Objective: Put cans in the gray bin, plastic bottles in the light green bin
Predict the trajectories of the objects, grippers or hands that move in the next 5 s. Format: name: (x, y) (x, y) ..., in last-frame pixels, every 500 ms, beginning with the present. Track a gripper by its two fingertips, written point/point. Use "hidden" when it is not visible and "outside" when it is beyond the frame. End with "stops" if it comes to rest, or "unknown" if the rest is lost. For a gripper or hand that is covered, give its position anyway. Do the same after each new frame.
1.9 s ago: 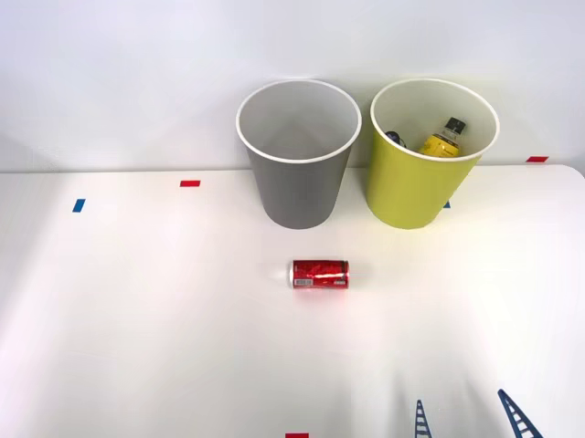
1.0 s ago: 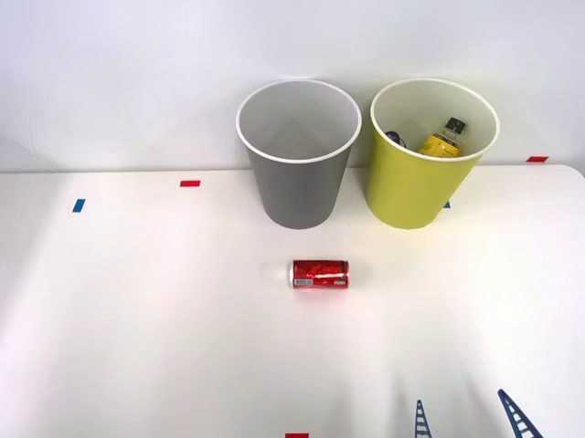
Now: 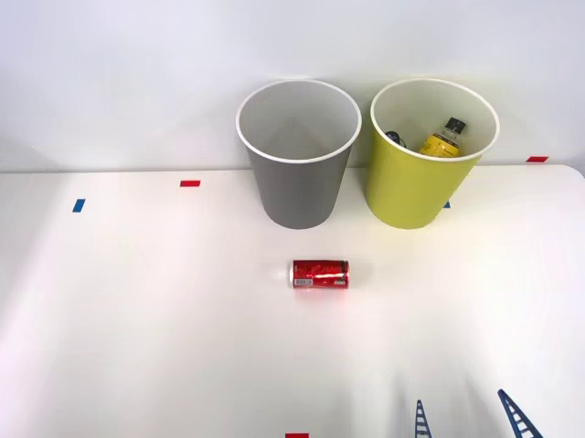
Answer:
robot's right gripper: (423, 405)/(499, 396) (423, 405)/(499, 396) (422, 408)/(497, 398) (420, 394)/(494, 391) (419, 363)/(484, 361) (408, 345)/(466, 335) (401, 319)/(456, 308) (399, 305)/(451, 300) (401, 317)/(455, 318) (402, 320)/(460, 339) (393, 312)/(446, 347)

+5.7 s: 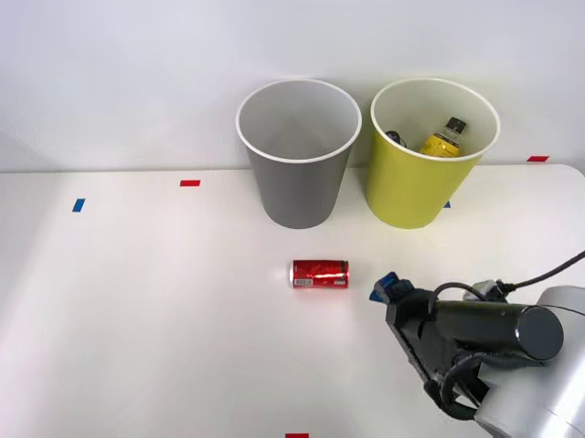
red soda can: (319, 275) (319, 275) (319, 275) (319, 275) (319, 275) (319, 275) (319, 275) (319, 276) (323, 279) (350, 276) (378, 222)
robot's right gripper: (374, 300)/(408, 358) (350, 286)/(371, 348) (327, 268)/(341, 328) (327, 257)/(337, 312) (322, 255)/(331, 308) (323, 256)/(332, 309) (319, 259)/(330, 312) (319, 267)/(325, 300) (323, 279)/(323, 283) (349, 281)/(352, 285) (373, 228)/(377, 229)

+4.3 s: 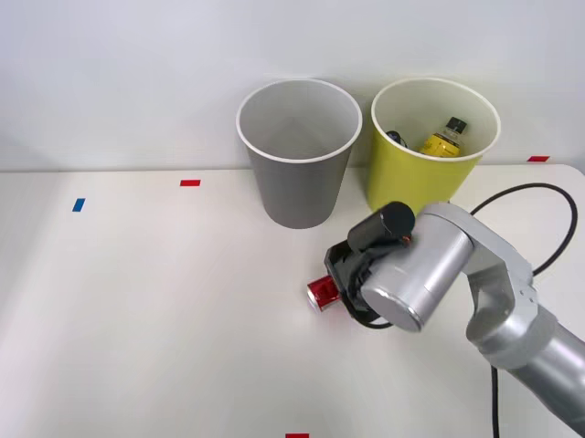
red soda can: (335, 287) (377, 252) (380, 162) (343, 98) (315, 60) (303, 61) (289, 125) hidden hidden hidden hidden
robot's right gripper: (335, 283)/(337, 287) (370, 250)/(374, 252) (370, 157)/(375, 157) (326, 69)/(331, 69) (308, 51)/(313, 51) (293, 57)/(298, 56) (266, 56)/(308, 49) (253, 53)/(317, 41) (259, 51)/(323, 34) (331, 73)/(393, 75) (425, 179)/(480, 190)

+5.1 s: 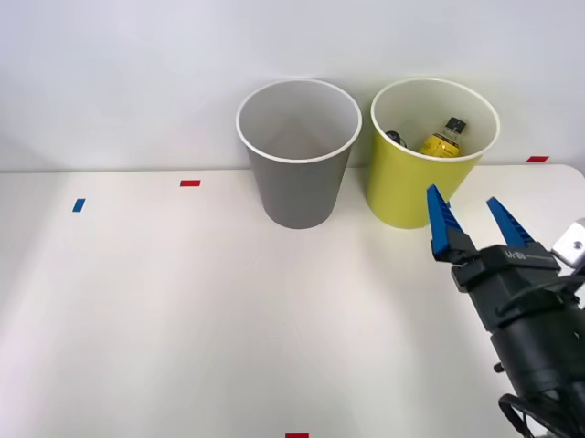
robot's right gripper: (435, 189)/(489, 200) (482, 236)/(540, 254) (470, 308)/(540, 316) (401, 369)/(467, 349) (373, 385)/(440, 363) (382, 386)/(453, 365) stops

